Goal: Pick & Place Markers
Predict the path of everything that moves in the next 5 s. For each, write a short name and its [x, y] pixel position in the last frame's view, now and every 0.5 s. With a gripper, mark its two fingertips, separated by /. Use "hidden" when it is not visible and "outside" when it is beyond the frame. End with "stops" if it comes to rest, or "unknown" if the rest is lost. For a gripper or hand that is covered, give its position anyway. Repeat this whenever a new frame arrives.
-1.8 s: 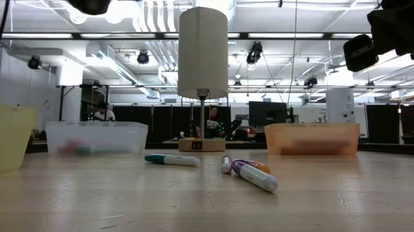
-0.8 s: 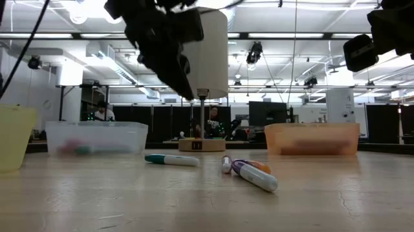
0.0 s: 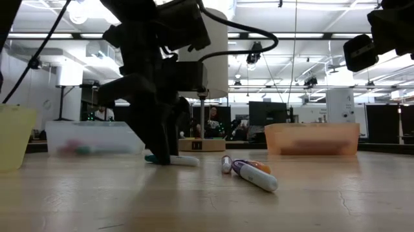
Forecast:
green-capped marker: [172, 160] [172, 159] [153, 119] [67, 47] hidden hidden hidden hidden hidden hidden hidden
robot's left gripper: [174, 157]/[167, 158] [171, 158]/[170, 159] [153, 117]/[152, 116] [74, 47]/[75, 44] outside outside outside outside outside [223, 18]/[232, 2] [250, 73]/[267, 56]

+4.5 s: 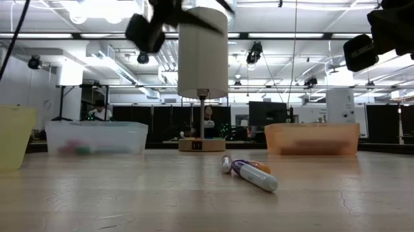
red-capped marker: [226, 164] [226, 164] [226, 164] [226, 164] [226, 164] [226, 164] [220, 164] [192, 156] [109, 89] [21, 8] hidden
purple-capped marker: [255, 176] [255, 176] [255, 176] [255, 176] [255, 176] [256, 176] [262, 175] [266, 175] stops
robot's left gripper: [223, 18]/[232, 2] [250, 73]/[267, 56] [212, 109]/[230, 101] [213, 139]/[233, 132] [208, 151]/[228, 146] [212, 151]/[233, 145] [202, 167]/[222, 164] [196, 160]/[198, 160] [129, 86]/[130, 86] outside outside

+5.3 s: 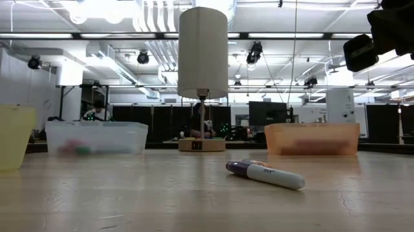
purple-capped marker: [266, 175] [266, 175] [266, 175] [266, 175] [266, 175] [266, 175] [266, 175] [266, 175] [266, 176] [236, 177] [235, 175]
robot's left gripper: outside outside outside outside outside [238, 79]/[244, 67] [227, 119]/[217, 116] [243, 137]/[231, 140] [251, 152]/[237, 157] [215, 172]/[195, 172] [203, 176]/[198, 175]

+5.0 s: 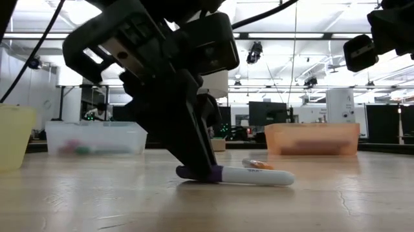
purple-capped marker: [235, 175] [185, 148] [135, 121] [76, 80] hidden hidden hidden hidden hidden hidden hidden
robot's left gripper: [202, 176]/[198, 175] [179, 155]/[177, 154] [120, 108]/[119, 106] [26, 48]/[26, 46] outside outside [16, 41]/[40, 26] [172, 38]/[187, 23] [254, 53]/[270, 37] [238, 123]/[260, 113] [233, 156]/[257, 148]

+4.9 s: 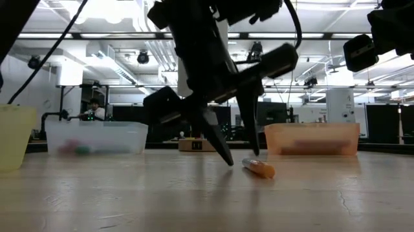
orange-capped marker: [258, 168] [224, 169] [195, 166] [161, 132] hidden hidden hidden hidden hidden hidden hidden
robot's left gripper: [235, 150]/[258, 141] [210, 163]/[230, 159] [199, 164]/[207, 163] [181, 140]/[183, 139] [122, 75]/[122, 74] outside outside outside [38, 91]/[37, 90] [198, 24]/[198, 24] [193, 39]/[193, 39]

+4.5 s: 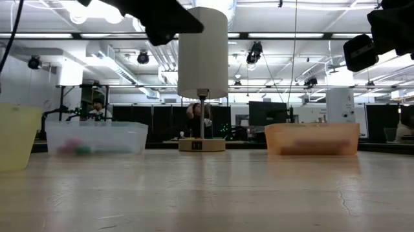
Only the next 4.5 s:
robot's left gripper: [198, 24]/[198, 24] [193, 39]/[193, 39] [135, 43]/[135, 43] [106, 37]/[106, 37] [103, 58]/[103, 58] [103, 68]/[103, 68] stops

